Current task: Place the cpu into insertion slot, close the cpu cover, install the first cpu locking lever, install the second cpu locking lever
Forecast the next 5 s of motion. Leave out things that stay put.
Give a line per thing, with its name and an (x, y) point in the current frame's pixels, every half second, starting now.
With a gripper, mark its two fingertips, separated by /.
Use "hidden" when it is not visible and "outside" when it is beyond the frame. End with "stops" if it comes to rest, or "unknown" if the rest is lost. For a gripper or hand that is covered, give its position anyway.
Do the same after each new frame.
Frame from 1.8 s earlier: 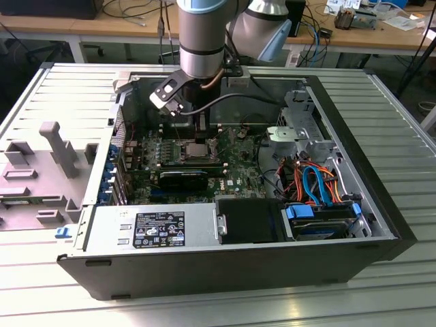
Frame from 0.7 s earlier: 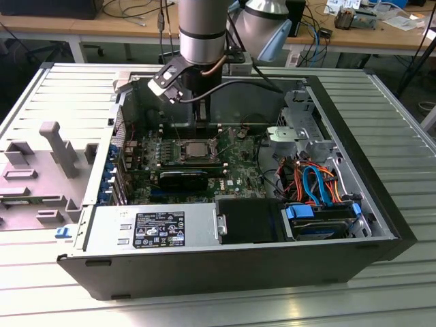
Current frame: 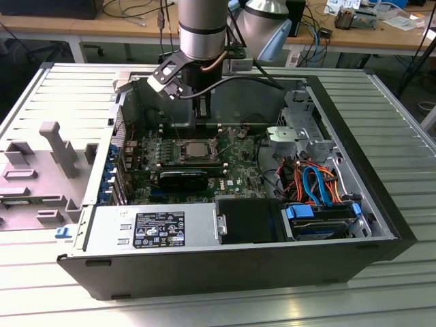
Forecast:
gripper: (200, 130)/(200, 130) (201, 131)/(201, 130) (207, 132)/(207, 132) (211, 131)/(211, 131) (220, 130)/(220, 130) (231, 130)/(231, 130) (237, 132)/(237, 132) (241, 134)/(241, 134) (241, 136)/(241, 136) (238, 136)/(238, 136) (237, 136)/(237, 136)

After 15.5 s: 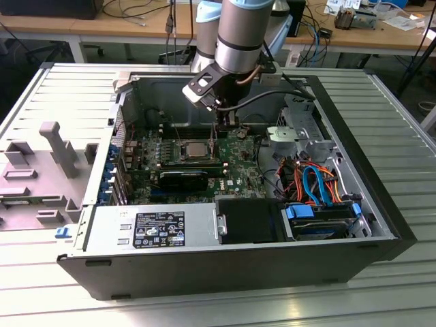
metal CPU socket cover: (213, 138) (212, 138) (204, 143) (198, 148) stops
gripper: (221, 137)/(221, 136) (219, 137)/(219, 136) (219, 137)/(218, 136) (218, 137)/(218, 136) (213, 137)/(213, 137) (209, 138)/(209, 138) (203, 140)/(203, 140) (200, 143)/(200, 143) (198, 146)/(198, 146) (198, 149)/(197, 149) (197, 150)/(197, 150)

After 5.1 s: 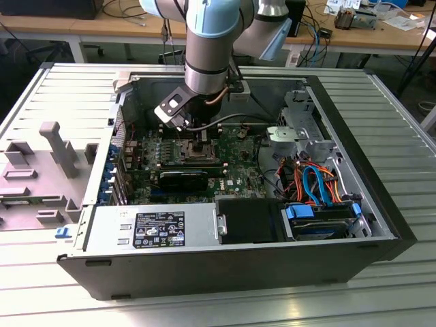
gripper: (197, 150)/(197, 150) (198, 150)/(198, 150) (194, 149)/(194, 149) (188, 149)/(188, 149) (188, 150)/(188, 150) (188, 149)/(188, 149) (192, 148)/(192, 148) (198, 148)/(198, 148) (199, 144)/(199, 144) (199, 142)/(199, 142) (199, 141)/(199, 141)

